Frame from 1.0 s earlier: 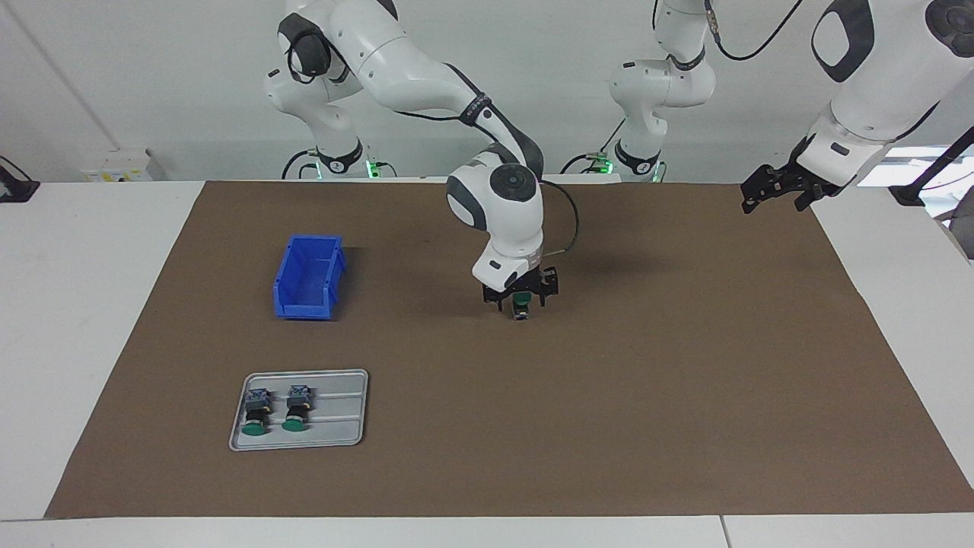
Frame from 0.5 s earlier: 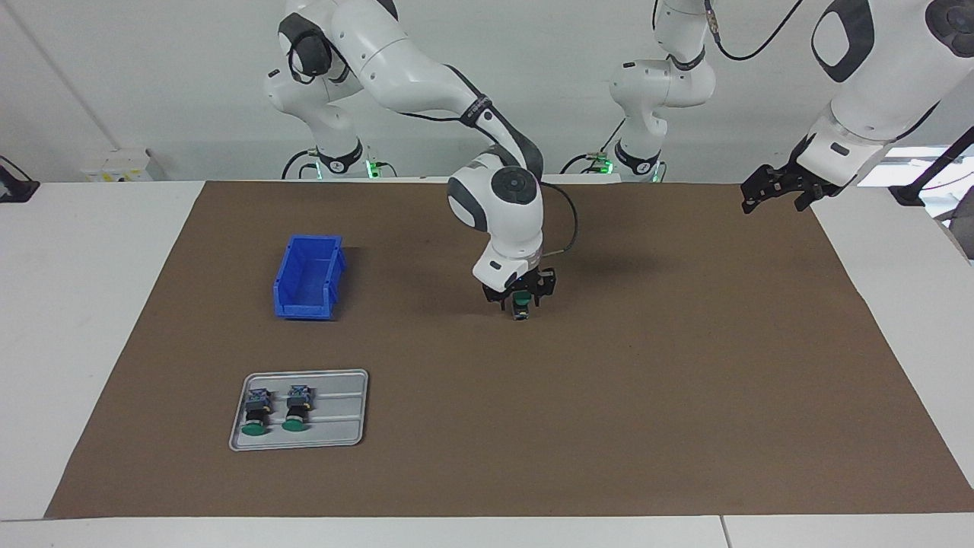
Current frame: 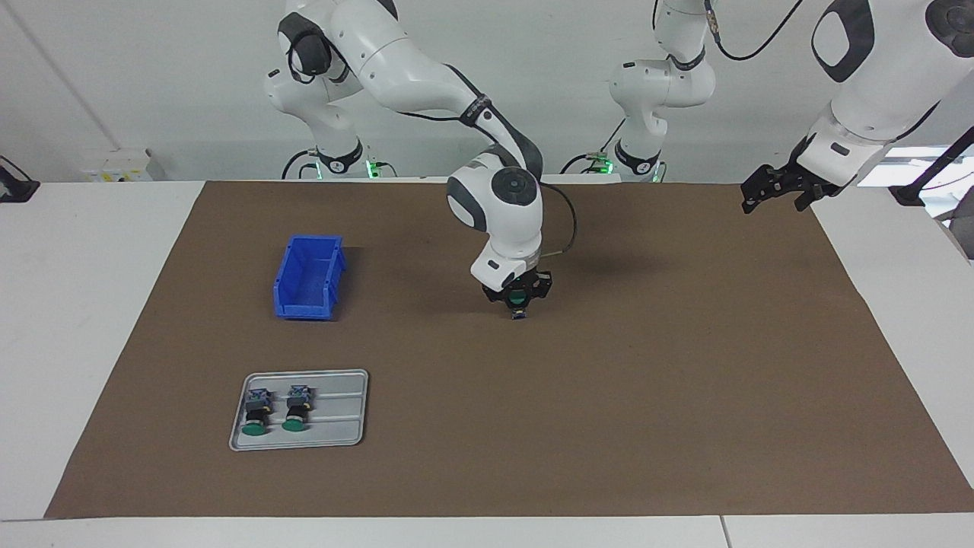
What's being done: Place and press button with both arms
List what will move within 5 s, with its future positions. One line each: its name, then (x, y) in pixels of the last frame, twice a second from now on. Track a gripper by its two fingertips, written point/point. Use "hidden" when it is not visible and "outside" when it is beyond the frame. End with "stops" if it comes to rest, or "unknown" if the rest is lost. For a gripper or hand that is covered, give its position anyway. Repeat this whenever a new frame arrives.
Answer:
green push button: (519, 306) (476, 304) (395, 295) (323, 276) (295, 261) (290, 261) (299, 268) (305, 271) (308, 274) stops
robot's right gripper: (509, 307)/(524, 306) (471, 309)/(487, 310) (386, 292)/(403, 297) (314, 269)/(328, 276) (266, 243)/(281, 250) (285, 258)/(300, 262) (292, 267)/(307, 269) (298, 270)/(313, 271) (301, 272)/(316, 273) (301, 273)/(318, 274) (290, 271)/(326, 273)

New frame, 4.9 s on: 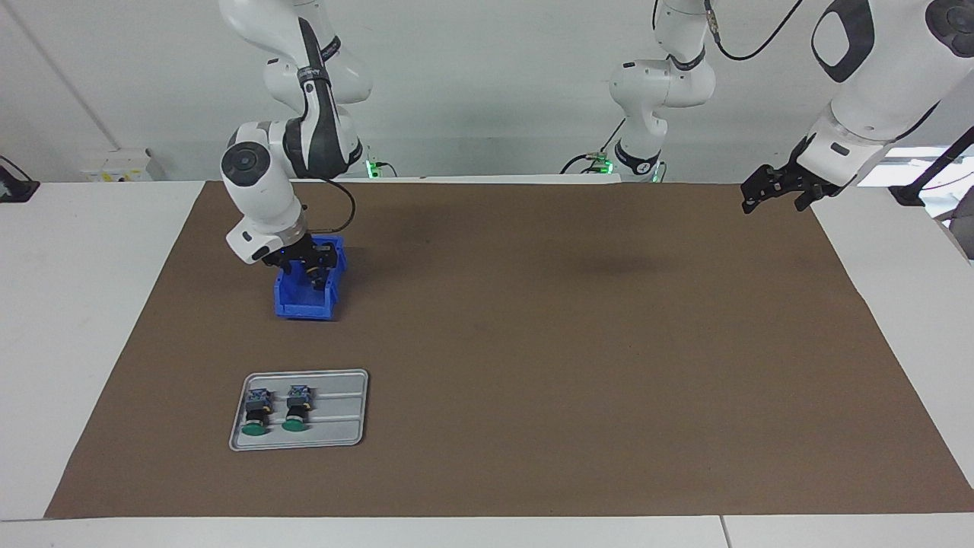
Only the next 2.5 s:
robot's right gripper: (291, 272)/(326, 273) (281, 265)/(323, 267) (260, 245)/(307, 248) (243, 212)/(293, 216) (213, 181)/(262, 189) (197, 176)/(245, 186)

